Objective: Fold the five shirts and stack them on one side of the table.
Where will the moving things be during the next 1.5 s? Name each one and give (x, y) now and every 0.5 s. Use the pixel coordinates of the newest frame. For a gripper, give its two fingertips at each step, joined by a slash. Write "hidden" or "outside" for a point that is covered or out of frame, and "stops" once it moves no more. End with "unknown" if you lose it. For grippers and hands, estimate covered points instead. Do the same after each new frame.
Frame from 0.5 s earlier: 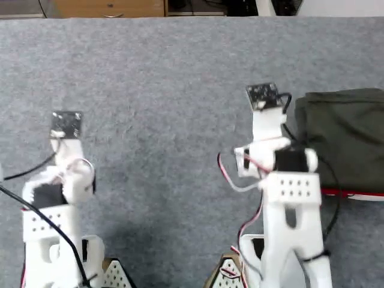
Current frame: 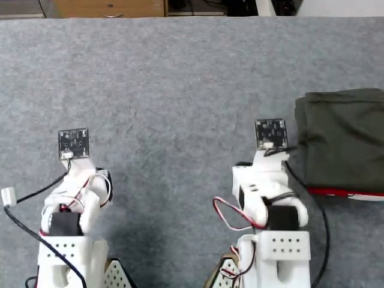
left gripper: (83, 211)/(89, 209) (86, 212)/(91, 211) (85, 229)/(90, 227) (84, 239)/(90, 238)
right gripper: (263, 202)/(257, 202) (257, 209)/(252, 209) (259, 225)/(253, 226) (259, 235)/(253, 236)

